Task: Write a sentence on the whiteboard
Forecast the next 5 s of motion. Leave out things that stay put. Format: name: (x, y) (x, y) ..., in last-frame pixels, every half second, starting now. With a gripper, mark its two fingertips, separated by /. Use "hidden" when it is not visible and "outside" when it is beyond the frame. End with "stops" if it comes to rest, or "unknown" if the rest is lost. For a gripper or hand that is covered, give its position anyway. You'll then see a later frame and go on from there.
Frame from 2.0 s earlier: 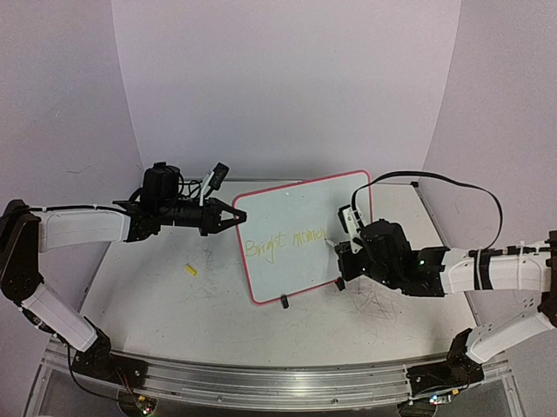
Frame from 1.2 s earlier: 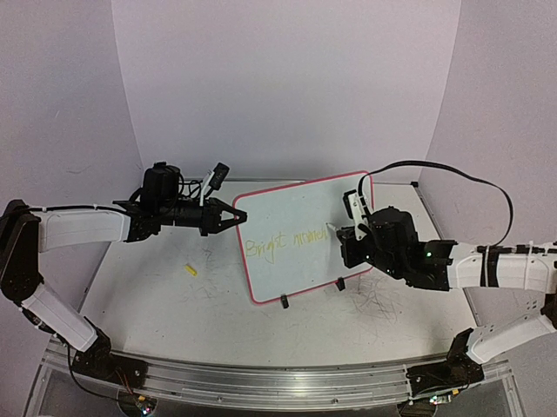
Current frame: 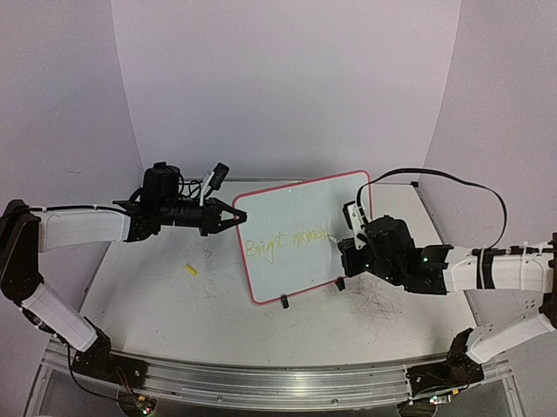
white marker with yellow ink: (339, 243) (342, 238) (340, 238) (343, 236) (348, 231) (342, 242) (343, 238) (345, 236) (347, 234) (346, 235) (344, 237)
right gripper: (338, 245)/(341, 241) (341, 241)/(345, 235) (338, 240)/(342, 235) (340, 238)/(344, 233) (347, 233)/(350, 229) (341, 244)/(344, 239) (342, 242)/(345, 237) (343, 238)/(346, 233) (346, 236)/(349, 231) (344, 237)/(347, 232) (341, 239)/(345, 235)

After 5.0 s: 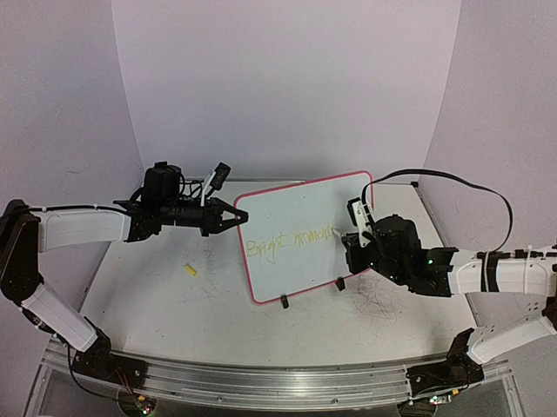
white marker with yellow ink: (344, 237) (346, 238) (346, 241) (352, 236) (358, 235) (357, 235) (355, 235) (353, 238) (355, 239) stops
right gripper: (341, 239)/(345, 235) (345, 241)/(348, 236) (344, 243)/(347, 237) (350, 238)/(354, 234) (355, 237)/(359, 233) (354, 237)/(358, 233) (352, 237)/(356, 233) (351, 239)/(354, 235) (354, 240)/(357, 235) stops

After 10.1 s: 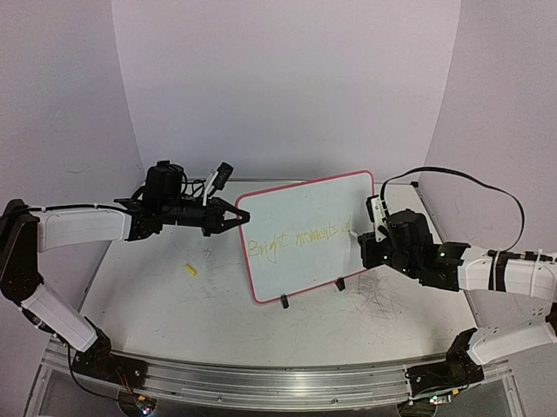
white marker with yellow ink: (360, 238) (361, 236) (361, 235) (362, 232) (362, 231) (365, 232) (371, 227) (370, 231) stops
right gripper: (358, 240)/(361, 235) (358, 238)/(362, 233) (359, 235)/(362, 231) (359, 232)/(363, 228) (359, 232)/(363, 227) (362, 234)/(366, 229) (369, 228)/(373, 224) (368, 233)/(371, 228) stops

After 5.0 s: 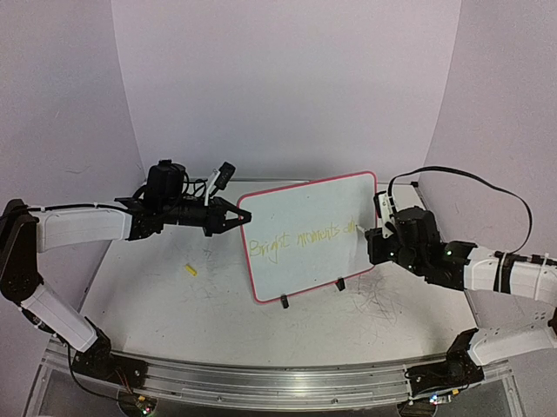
white marker with yellow ink: (366, 233) (369, 232) (370, 229) (368, 228) (367, 231) (367, 235) (372, 234) (377, 230) (378, 230) (377, 232) (376, 235)
right gripper: (364, 235)/(367, 229) (367, 233)/(370, 229) (367, 230)/(371, 226) (365, 229)/(369, 225) (363, 233)/(367, 228) (365, 237)/(368, 232) (369, 236)/(372, 231) (373, 232)/(377, 227) (375, 231)/(379, 226) (374, 233)/(378, 228) (373, 236)/(377, 231)

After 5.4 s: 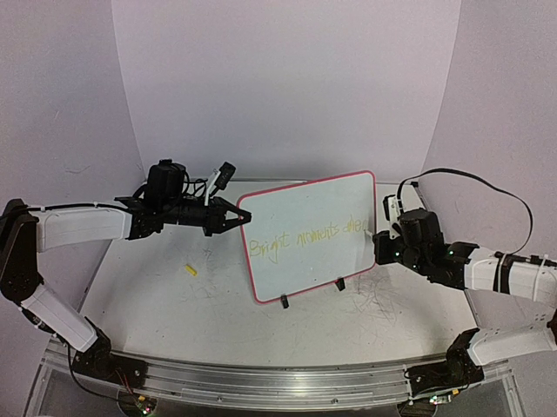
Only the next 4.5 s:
white marker with yellow ink: (375, 237) (376, 232) (377, 230) (377, 233) (380, 232) (384, 231) (381, 229) (379, 234) (380, 231) (379, 217)
right gripper: (372, 238)/(376, 233) (373, 232)/(377, 228) (373, 231)/(377, 227) (374, 234)/(378, 229) (377, 233)/(381, 228) (380, 231)/(384, 227) (378, 230)/(381, 225) (376, 234)/(380, 229) (377, 231)/(380, 227) (376, 217)/(379, 213)

